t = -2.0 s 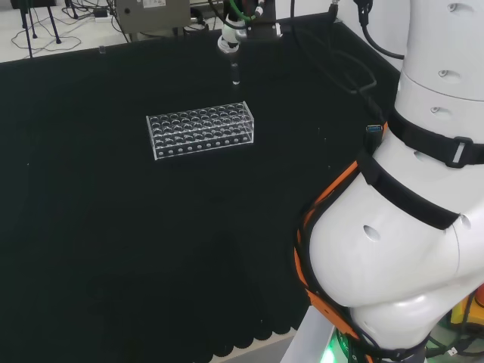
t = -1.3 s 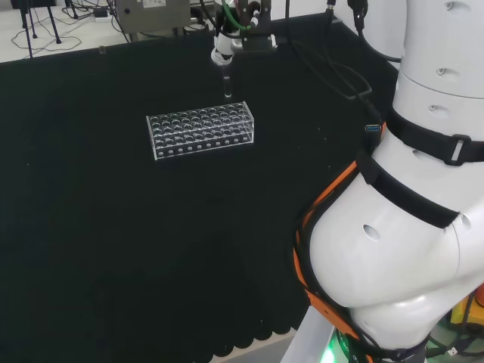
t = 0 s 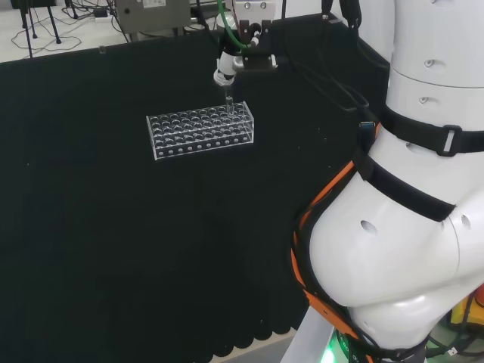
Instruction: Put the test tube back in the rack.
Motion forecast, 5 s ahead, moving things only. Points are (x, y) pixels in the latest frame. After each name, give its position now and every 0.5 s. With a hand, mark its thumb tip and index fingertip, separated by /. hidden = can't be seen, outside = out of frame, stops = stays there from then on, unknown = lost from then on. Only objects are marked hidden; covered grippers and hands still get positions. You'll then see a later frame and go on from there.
clear test tube: (228, 91) (226, 92) (231, 91) (229, 92) (229, 95) (230, 96) (234, 95) (235, 98) (232, 98) stops
robot hand: (224, 79)/(226, 69) (222, 79)/(225, 69) (227, 79)/(228, 69) (225, 81)/(227, 70) (225, 83)/(227, 73) (226, 84)/(228, 74) (229, 85)/(231, 74) (231, 88)/(233, 78) (226, 88)/(228, 78) (224, 92)/(225, 80) (226, 92)/(227, 81)

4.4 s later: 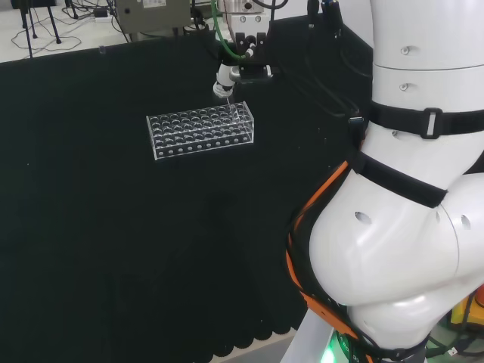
clear test tube: (229, 100) (231, 101) (232, 103) (234, 105) (234, 109) (234, 113) (232, 115) (231, 116) (232, 121) stops
robot hand: (223, 92)/(225, 80) (225, 92)/(227, 81) (227, 93)/(229, 82) (229, 95)/(231, 84) (229, 99)/(231, 88) (230, 103)/(232, 92) (228, 104)/(231, 94) (228, 104)/(231, 94) (226, 109)/(230, 97) (223, 107)/(225, 88) (216, 91)/(216, 64)

